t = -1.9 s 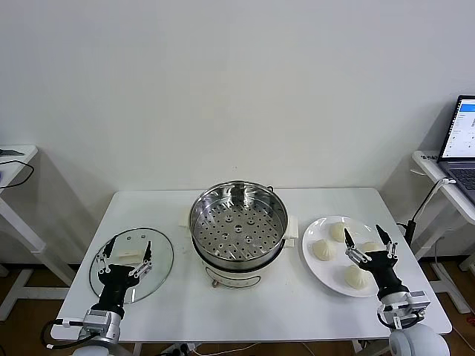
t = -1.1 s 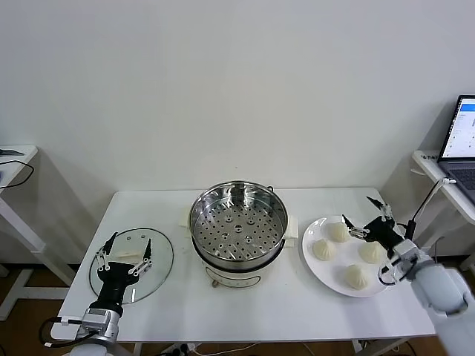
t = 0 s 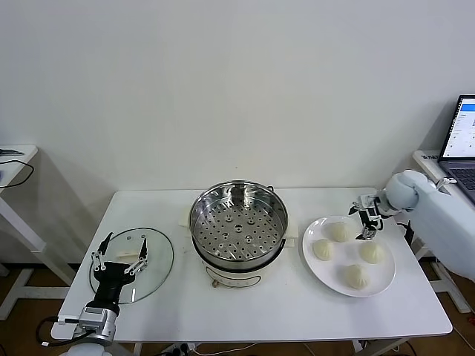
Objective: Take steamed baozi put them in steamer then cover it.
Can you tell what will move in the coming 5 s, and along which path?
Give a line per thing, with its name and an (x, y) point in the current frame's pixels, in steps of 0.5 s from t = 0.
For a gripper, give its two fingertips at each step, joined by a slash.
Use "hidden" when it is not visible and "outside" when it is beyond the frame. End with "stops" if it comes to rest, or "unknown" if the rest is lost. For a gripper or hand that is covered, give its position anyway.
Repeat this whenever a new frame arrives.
white baozi: (340, 231) (340, 231) (338, 230) (327, 223) (302, 207) (276, 190) (254, 186) (240, 199) (240, 202) stops
robot's left gripper: (110, 232)/(145, 238) (110, 232)/(145, 238) (109, 232)/(144, 238) (109, 232)/(145, 237) (108, 231)/(144, 237) (103, 231)/(139, 238) (99, 232)/(135, 238) (96, 232)/(133, 238) (96, 232)/(132, 238) (96, 232)/(132, 239) (99, 233)/(136, 239)
robot's right gripper: (350, 216)/(356, 240) (343, 219)/(349, 242) (341, 221)/(346, 241) (342, 218)/(347, 236) (325, 184)/(339, 203) (269, 174)/(293, 184) (236, 192)/(260, 196) (233, 200)/(255, 203) (234, 203)/(255, 207) (233, 198)/(260, 205) (279, 180)/(303, 198)

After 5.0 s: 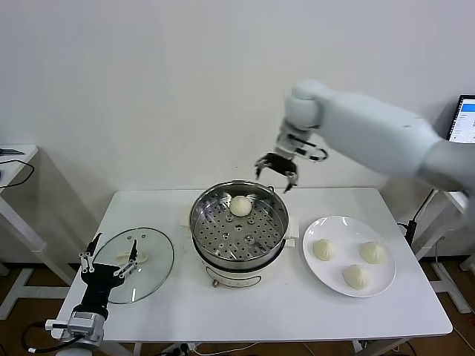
white baozi: (324, 249) (324, 249) (324, 249) (324, 249) (324, 248) (326, 246) (328, 244) (332, 215) (286, 208) (237, 212) (219, 221)
robot's left gripper: (99, 233)/(136, 239) (102, 232)/(138, 239) (104, 233)/(140, 240) (104, 234)/(140, 241) (104, 234)/(140, 241) (106, 234)/(141, 240) (105, 233)/(141, 239) (107, 230)/(142, 237) (100, 226)/(137, 234) (93, 227)/(130, 235) (90, 227)/(128, 234)
robot's right gripper: (279, 180)/(303, 198) (328, 205)/(343, 230) (333, 225)/(342, 250) (327, 234)/(334, 258) (324, 238)/(330, 261) (323, 240)/(328, 259) (332, 231)/(337, 250) (326, 204)/(331, 226) (276, 199)/(282, 223) (230, 202)/(235, 224) (213, 213)/(218, 233)

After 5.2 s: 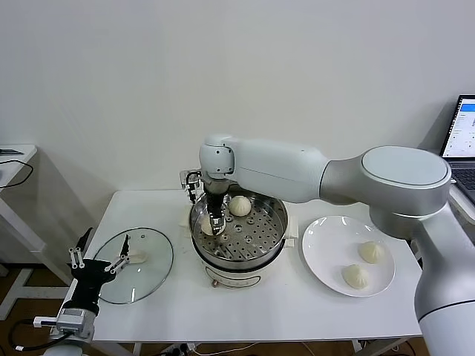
white baozi: (356, 276) (356, 276) (356, 276) (356, 276) (356, 276) (356, 276) (356, 275) (353, 260) (333, 214) (290, 189) (258, 203)
robot's left gripper: (90, 227)/(127, 234) (90, 229)/(128, 236) (95, 231)/(132, 238) (96, 233)/(133, 240) (96, 233)/(133, 240) (97, 234)/(133, 241) (97, 235)/(133, 241) (97, 233)/(133, 240) (97, 233)/(134, 240) (93, 232)/(130, 239) (90, 232)/(127, 239)
robot's right gripper: (213, 214)/(217, 236) (231, 200)/(236, 225) (316, 206)/(325, 233) (352, 242)/(362, 269) (359, 259)/(369, 285) (355, 263)/(364, 288) (355, 266)/(362, 286) (354, 250)/(361, 270) (328, 193)/(339, 214) (277, 177)/(299, 193) (246, 207)/(271, 214)

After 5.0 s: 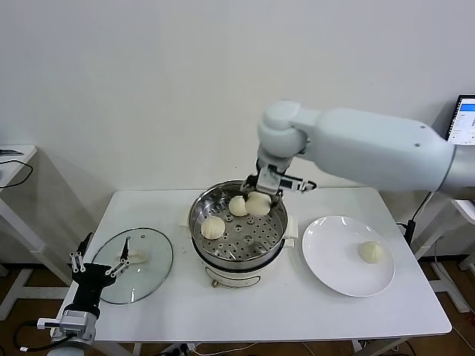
white baozi: (258, 203) (246, 229) (242, 238) (238, 242) (235, 246) stops
robot's right gripper: (246, 207)/(271, 214) (235, 232)/(260, 236) (228, 243)/(253, 245) (224, 245)/(254, 247) (238, 217)/(268, 226) (318, 206)/(339, 228) (363, 223)/(376, 247) (371, 232)/(381, 256) (370, 238)/(380, 262) stops

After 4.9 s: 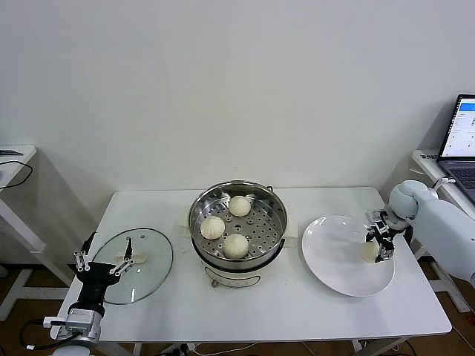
white baozi: (371, 251) (370, 231) (327, 207) (302, 212) (277, 218) (257, 222) (257, 224) stops
robot's right gripper: (371, 242)/(379, 261) (366, 219)/(374, 240) (322, 197)/(330, 220) (274, 198)/(283, 220) (260, 208)/(268, 229) (258, 214)/(265, 234) (259, 207)/(267, 230) (272, 187)/(277, 213) (291, 148)/(279, 173) (342, 152)/(314, 163) (366, 204)/(337, 203)

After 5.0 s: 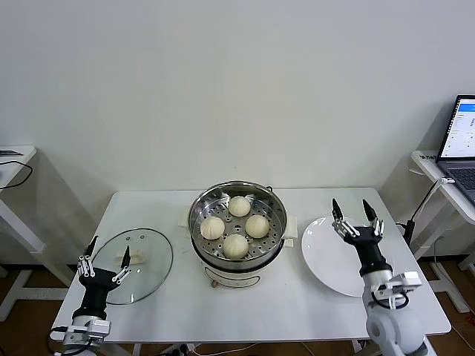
glass lid with white handle: (131, 266) (131, 266) (131, 266) (131, 266) (131, 266) (130, 263) (116, 253) (149, 239) (182, 225) (212, 213) (231, 212)
robot's left gripper: (96, 235)/(128, 245) (110, 248)/(126, 263) (120, 251)/(129, 267) (123, 241)/(131, 257) (126, 233)/(133, 246) (130, 238)/(132, 242) (116, 228)/(118, 230) (114, 200)/(116, 203) (169, 186)/(171, 189) (216, 182)/(217, 185) (234, 183)/(235, 186)
robot's right gripper: (366, 204)/(337, 203) (372, 222)/(343, 217) (373, 229)/(345, 222) (373, 231)/(345, 225) (373, 233)/(344, 227) (373, 233)/(345, 227) (374, 231)/(346, 225) (375, 232)/(348, 225) (381, 236)/(353, 228) (380, 240)/(351, 232) (379, 241)/(349, 233)

